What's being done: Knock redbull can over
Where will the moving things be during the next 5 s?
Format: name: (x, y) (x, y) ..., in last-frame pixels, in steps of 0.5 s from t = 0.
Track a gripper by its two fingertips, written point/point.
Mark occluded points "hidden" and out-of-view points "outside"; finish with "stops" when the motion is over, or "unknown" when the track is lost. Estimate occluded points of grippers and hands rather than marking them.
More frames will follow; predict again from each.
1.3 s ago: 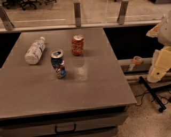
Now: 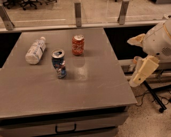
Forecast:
dented blue and silver Red Bull can: (59, 64) (59, 64) (59, 64) (59, 64) (59, 64) (59, 64) (59, 64) (57, 62) (55, 59) (59, 62) (65, 64)
robot gripper with yellow fingers: (132, 84)/(128, 41) (111, 86)/(109, 45) (90, 89)/(90, 48) (82, 88)/(85, 49) (75, 87)/(80, 50) (66, 84)/(70, 51) (55, 79)/(59, 51) (49, 71)/(53, 53) (45, 66)/(49, 54) (53, 70)/(54, 58) (60, 74)/(60, 61)

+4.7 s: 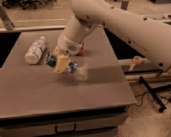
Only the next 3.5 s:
dented blue and silver Red Bull can: (61, 63) (67, 65) (73, 67) (72, 72) (72, 74) stops
robot gripper with yellow fingers: (56, 72)/(56, 60) (63, 75)/(63, 62) (70, 77)/(70, 64) (71, 83)/(71, 61) (71, 86)/(71, 58) (71, 84)/(72, 56) (75, 74)/(77, 49) (77, 68)/(80, 45)

